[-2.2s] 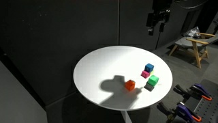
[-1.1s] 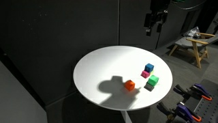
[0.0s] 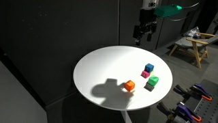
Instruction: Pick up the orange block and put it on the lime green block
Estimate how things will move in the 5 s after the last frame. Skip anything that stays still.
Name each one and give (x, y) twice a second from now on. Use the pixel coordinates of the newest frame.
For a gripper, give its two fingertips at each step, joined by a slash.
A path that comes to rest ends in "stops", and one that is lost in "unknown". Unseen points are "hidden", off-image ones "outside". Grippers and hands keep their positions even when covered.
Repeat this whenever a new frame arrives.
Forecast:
gripper: (149, 41)/(139, 46) (152, 49)/(141, 54) (153, 56)/(142, 60) (153, 60)/(142, 64) (148, 61)/(137, 65) (143, 63)/(134, 68) (137, 64)/(130, 69) (137, 64)/(129, 69) (136, 65)/(129, 71) (136, 68)/(128, 74) (137, 72)/(129, 77)

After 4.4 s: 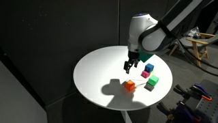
gripper: (136, 67)/(128, 73) (136, 71)/(129, 77) (138, 74)/(131, 80) (140, 75)/(133, 81) (139, 76)/(132, 82) (138, 78)/(131, 84) (138, 78)/(131, 84) stops

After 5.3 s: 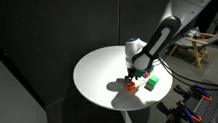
orange block: (130, 85) (130, 85) (130, 85) (130, 85) (130, 85) (130, 85) (130, 85) (130, 85) (131, 84) (133, 82) (134, 78)
gripper: (136, 79)/(129, 85) (136, 79)/(129, 85) (136, 80)/(129, 86) (136, 80)/(129, 86) (137, 80)/(130, 86) (137, 80)/(130, 86) (136, 81)/(131, 86) (135, 82)/(131, 86) (136, 81)/(132, 85) (137, 78)/(133, 82) (138, 75)/(134, 78)

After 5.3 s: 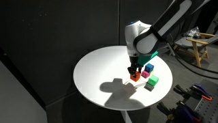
orange block: (135, 76) (141, 74) (147, 71) (152, 70) (155, 71) (156, 72) (157, 73) (157, 74) stops
gripper: (140, 73)/(135, 77) (145, 71)/(140, 75) (152, 68)/(146, 72) (160, 67)/(155, 70) (162, 69)/(156, 72) (162, 70)/(156, 73) (163, 71)/(157, 74) (163, 71)/(158, 74) (162, 71)/(157, 75) stops

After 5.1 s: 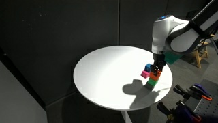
gripper: (161, 71)/(156, 75) (161, 71)/(156, 75) (162, 71)/(157, 75) (162, 71)/(157, 75) (161, 71)/(157, 75) (161, 72)/(157, 75) (163, 69)/(155, 76) (162, 69)/(155, 76) (159, 68)/(151, 74) (162, 64)/(152, 70) (162, 61)/(152, 67)

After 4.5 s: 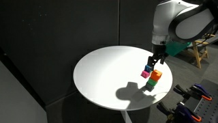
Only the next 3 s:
gripper: (162, 64)/(153, 70) (162, 61)/(152, 66) (162, 58)/(152, 62) (164, 54)/(154, 59) (170, 52)/(160, 57) (172, 51)/(162, 56) (172, 51)/(162, 56)

